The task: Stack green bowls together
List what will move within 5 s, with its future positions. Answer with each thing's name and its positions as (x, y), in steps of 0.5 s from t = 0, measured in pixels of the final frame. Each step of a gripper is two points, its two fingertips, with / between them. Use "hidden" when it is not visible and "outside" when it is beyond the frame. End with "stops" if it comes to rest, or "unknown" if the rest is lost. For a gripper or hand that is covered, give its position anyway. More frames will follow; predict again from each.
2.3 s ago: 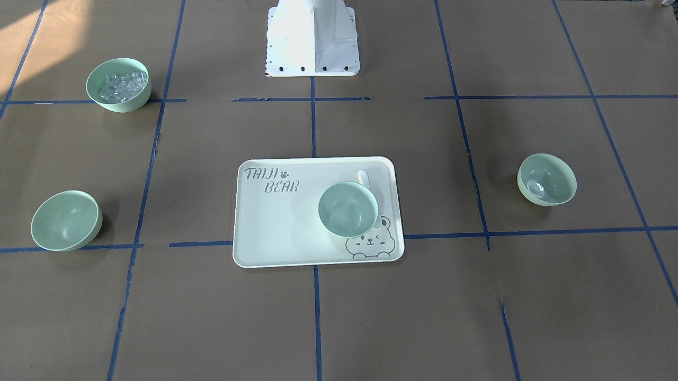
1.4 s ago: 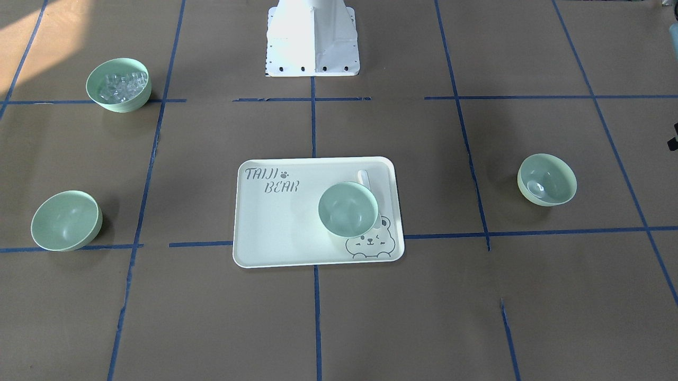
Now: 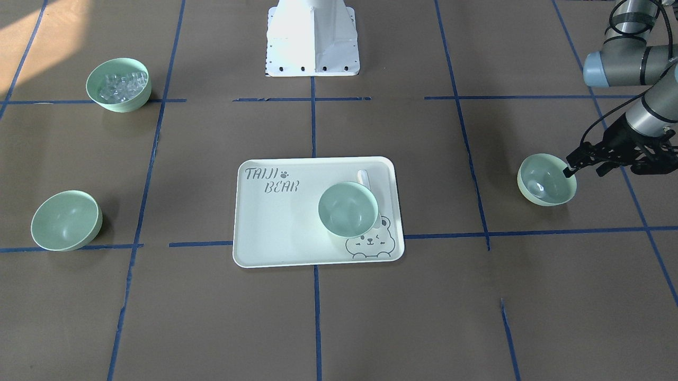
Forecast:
empty green bowl: (547, 180) (547, 180) (546, 179) (545, 177) (552, 176) (551, 181) (514, 193) (479, 203) (451, 201) (420, 201) (386, 202)
robot's left gripper: (597, 174)/(566, 175) (589, 176)/(559, 177) (582, 178)/(558, 179) (566, 179)/(564, 179) (577, 171)/(576, 172) (575, 176)/(573, 176) (540, 189)/(539, 189) (493, 190)/(491, 191) (471, 189)/(470, 190) (433, 188)/(431, 189) (388, 190)/(387, 191)
robot's right gripper: outside outside outside outside outside outside (20, 206)/outside (44, 217)/(4, 220) (56, 219)/(19, 222) (48, 225)/(44, 225) (45, 229)/(43, 229)

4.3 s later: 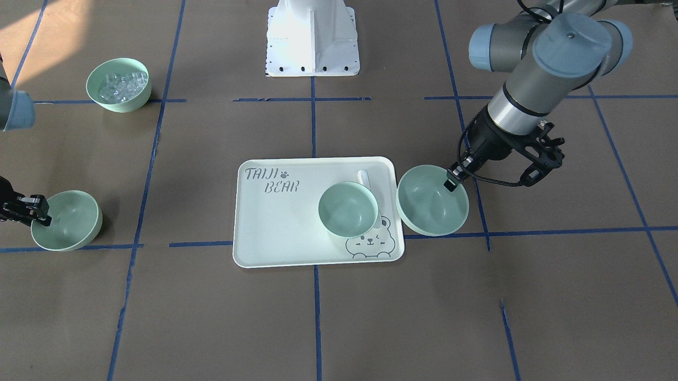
empty green bowl: (432, 200) (398, 202) (363, 204) (349, 206) stops
empty green bowl: (67, 220) (60, 223) (53, 225) (53, 228) (95, 223) (175, 211) (250, 203) (325, 196) (342, 197) (347, 204) (347, 205)
robot's left gripper: (449, 187)/(448, 188) (400, 190)/(399, 191) (373, 191)/(372, 192) (374, 187)/(366, 193) (410, 176)/(381, 193) (475, 184)/(439, 197) (536, 195)/(496, 204) (570, 197)/(528, 204) (595, 198)/(552, 205) (611, 199)/(568, 204) (613, 198)/(570, 203)
robot's right gripper: (51, 223)/(36, 224) (49, 228)/(48, 228) (34, 230)/(32, 230) (29, 232)/(27, 232) (52, 232)/(50, 233) (170, 207)/(168, 207) (266, 191)/(264, 191) (298, 197)/(297, 198) (312, 200)/(311, 200) (319, 201)/(316, 201) (335, 205)/(308, 204)

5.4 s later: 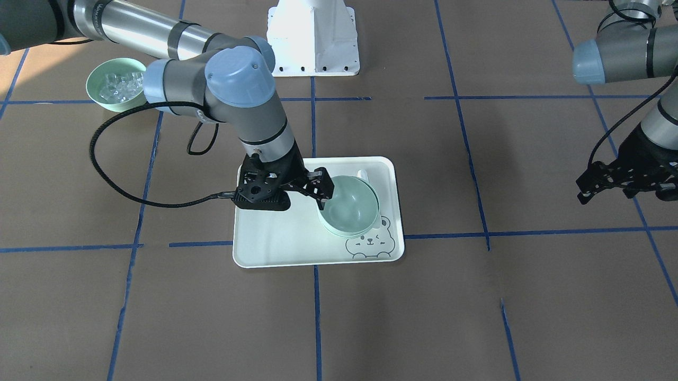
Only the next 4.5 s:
robot's left gripper: (624, 196)/(581, 201) (675, 182)/(629, 182) outside outside outside outside outside stops
robot's right gripper: (322, 206)/(280, 204) (202, 192)/(154, 197) (43, 185)/outside outside outside outside outside stops

